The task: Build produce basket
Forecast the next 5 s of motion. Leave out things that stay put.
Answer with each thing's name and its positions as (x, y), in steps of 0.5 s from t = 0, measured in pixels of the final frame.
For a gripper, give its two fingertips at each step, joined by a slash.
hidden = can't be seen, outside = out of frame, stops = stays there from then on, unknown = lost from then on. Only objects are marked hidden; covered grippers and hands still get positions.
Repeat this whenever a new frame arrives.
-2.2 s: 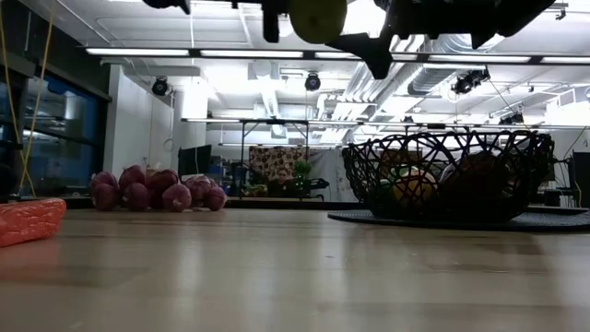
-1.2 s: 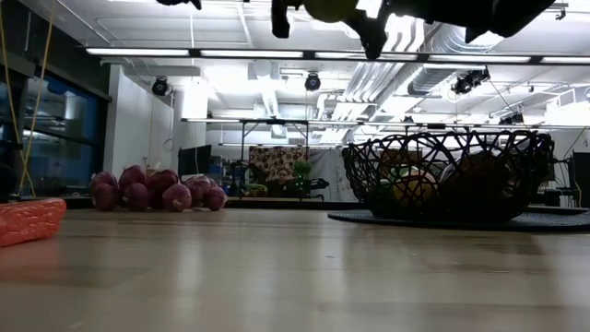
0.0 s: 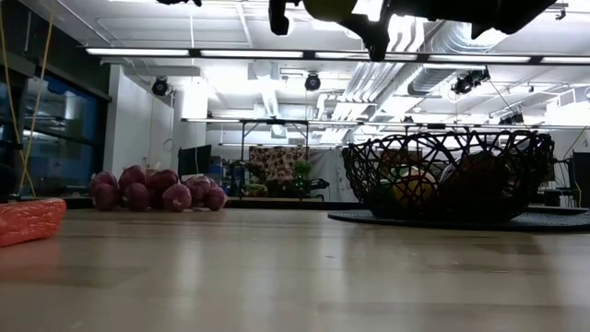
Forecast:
green lime: (329, 1) (329, 2) (337, 7) (351, 8) (364, 9) (377, 9) (440, 97) (492, 153) (494, 165) (497, 168) (499, 169)
robot's right gripper: outside/(325, 9) outside/(325, 8) outside/(331, 17) outside/(370, 14) outside/(373, 8) outside/(373, 11) (427, 92)/(440, 103) (477, 161)/(491, 159) (481, 169)/(492, 166) (481, 168)/(494, 167) (470, 158)/(482, 152)

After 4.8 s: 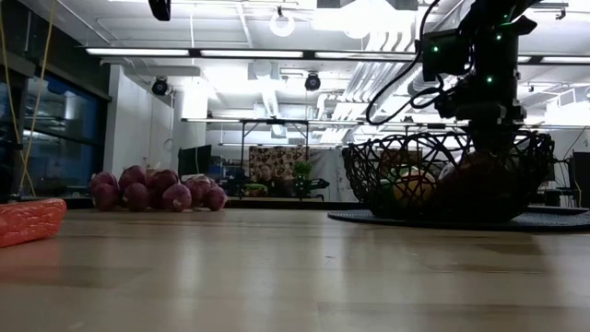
orange carrot: (20, 223) (20, 223) (20, 223) (20, 223) (20, 223) (20, 223) (20, 223) (20, 223) (22, 224) (28, 225) (36, 226)
robot's left gripper: outside outside outside outside outside outside (134, 106)/(84, 79) (105, 173)/outside (86, 231)/outside (84, 233)/(2, 224) (103, 230)/(20, 225)
robot's right gripper: (484, 170)/(498, 165) (418, 114)/(435, 118) (370, 63)/(378, 98) (357, 12)/(355, 49) (357, 11)/(355, 47) (356, 10)/(355, 48) (356, 10)/(355, 48) (356, 11)/(355, 50) (357, 13)/(355, 52) (357, 16)/(356, 54) (356, 19)/(357, 56)

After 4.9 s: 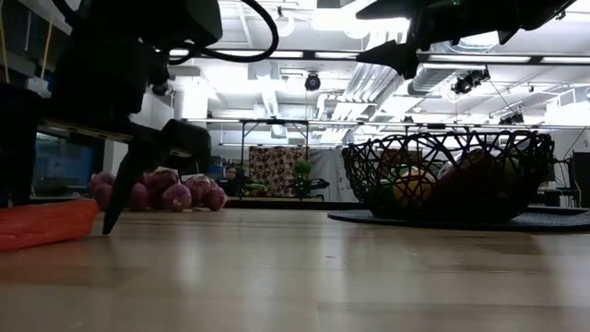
orange carrot: (35, 226) (41, 227) (50, 229) (53, 231) (53, 231) (53, 231) (53, 231) (53, 231) (53, 231) (53, 231) (45, 229)
robot's left gripper: (101, 231)/(18, 225) (113, 227)/(30, 224) (129, 219)/(53, 219) (106, 219)/(82, 218) (110, 211)/(110, 211) (152, 150)/(139, 141) (139, 162)/(151, 127) (107, 175)/(142, 145) (105, 210)/(147, 193) (71, 220)/(113, 208) (63, 243)/(88, 240)
robot's right gripper: (356, 18)/(356, 56) (356, 19)/(357, 56) (356, 20)/(357, 57) (357, 23)/(357, 60) (357, 24)/(358, 60) (357, 25)/(358, 62) (357, 27)/(358, 63) (359, 35)/(360, 70) (359, 35)/(360, 70) (360, 41)/(362, 75) (361, 41)/(362, 76)

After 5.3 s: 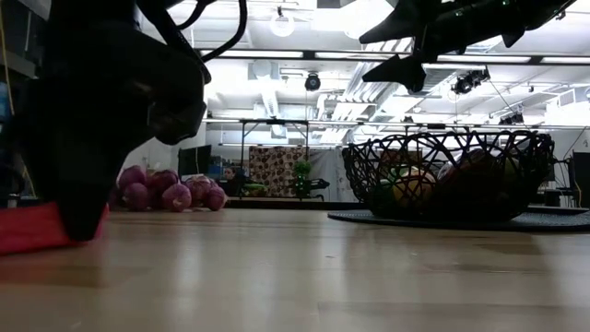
orange carrot: (41, 227) (116, 163) (192, 100) (268, 36) (270, 37) (285, 30) (309, 38) stops
robot's left gripper: (65, 240)/(75, 239) (190, 156)/(200, 149) (265, 42)/(270, 33) (271, 24)/(272, 12) (271, 16)/(271, 6) (287, 5)/outside (311, 10)/outside (311, 5)/outside (311, 5)/outside (310, 5)/outside (310, 10)/outside
robot's right gripper: (361, 42)/(362, 76) (361, 42)/(363, 77) (359, 35)/(362, 74) (356, 10)/(356, 53) (356, 14)/(355, 50) (346, 17)/(346, 55) outside/(304, 41) (298, 11)/(299, 42) (298, 17)/(299, 37) (298, 21)/(299, 33) (298, 23)/(299, 32)

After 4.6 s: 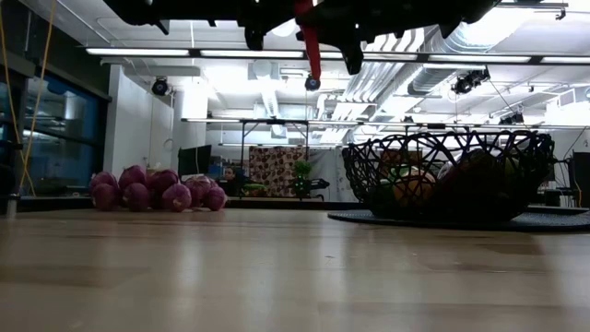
orange carrot: (309, 34) (309, 34) (355, 32) (390, 28) (401, 28) (404, 55) (392, 125) (387, 152) (382, 170) (380, 181) (380, 181)
robot's left gripper: (310, 5)/outside (310, 15)/outside (269, 12)/outside (224, 10)/outside (221, 12)/outside (222, 7)/outside (222, 8)/outside (222, 8)/outside (222, 8)/outside (222, 8)/outside outside
robot's right gripper: (298, 21)/(299, 33) (298, 23)/(299, 32) (341, 26)/(340, 33) (397, 19)/(397, 25) (398, 23)/(397, 30) (393, 35)/(394, 43) (371, 107)/(377, 113) (371, 148)/(378, 153) (366, 152)/(385, 165) (374, 71)/(386, 91) outside/(381, 16)

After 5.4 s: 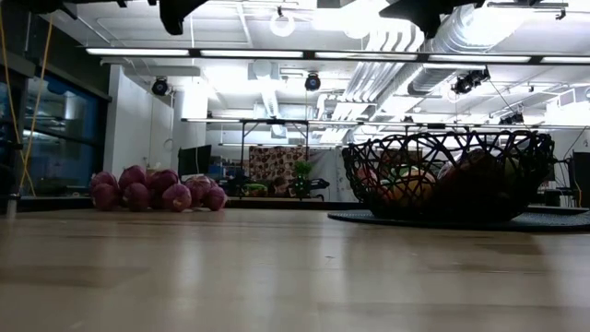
robot's right gripper: outside/(379, 12) outside/(379, 11) outside/(379, 14) (501, 17)/(509, 62) outside outside outside outside outside outside outside

